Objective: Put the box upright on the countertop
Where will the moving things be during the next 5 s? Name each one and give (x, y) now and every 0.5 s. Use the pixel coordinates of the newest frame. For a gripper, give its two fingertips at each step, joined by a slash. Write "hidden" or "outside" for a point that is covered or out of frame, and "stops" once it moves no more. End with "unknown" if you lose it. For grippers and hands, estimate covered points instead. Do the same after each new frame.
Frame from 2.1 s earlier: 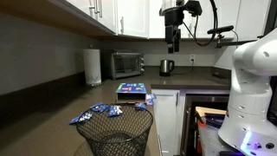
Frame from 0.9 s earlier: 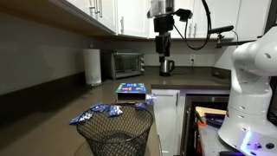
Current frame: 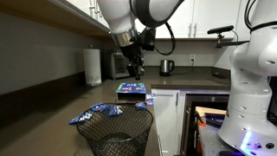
blue snack box: (131, 92) (131, 92) (131, 92) (131, 92) (131, 92) (131, 91) (131, 90) (130, 87) (131, 83) (133, 81) (134, 80)
gripper: (141, 65)/(138, 79) (136, 78)/(134, 93) (134, 82)/(134, 98) (133, 82)/(134, 98) (132, 79)/(132, 94) (129, 74)/(129, 89) (129, 73)/(130, 87) (126, 67)/(127, 81) (127, 62)/(128, 75) (132, 60)/(132, 73) (135, 59)/(135, 71)

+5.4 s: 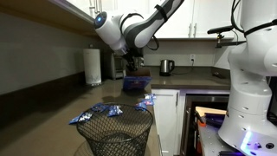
gripper: (136, 57)/(136, 69) (138, 56)/(137, 67) (140, 55)/(139, 66) (140, 53)/(138, 63) (140, 51)/(138, 61) (142, 51)/(139, 61) (143, 52)/(140, 62) (144, 52)/(141, 62) (145, 51)/(141, 61) stops

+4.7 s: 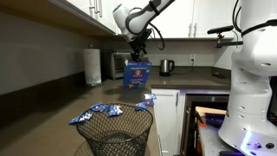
gripper: (146, 54)/(140, 62) (147, 53)/(141, 61) (146, 53)/(140, 60) (146, 53)/(139, 60) (145, 53)/(137, 59) (144, 51)/(136, 57) (144, 48)/(136, 54) (144, 46)/(135, 53) (143, 43)/(134, 49) (145, 40)/(137, 47) (149, 39)/(143, 45)

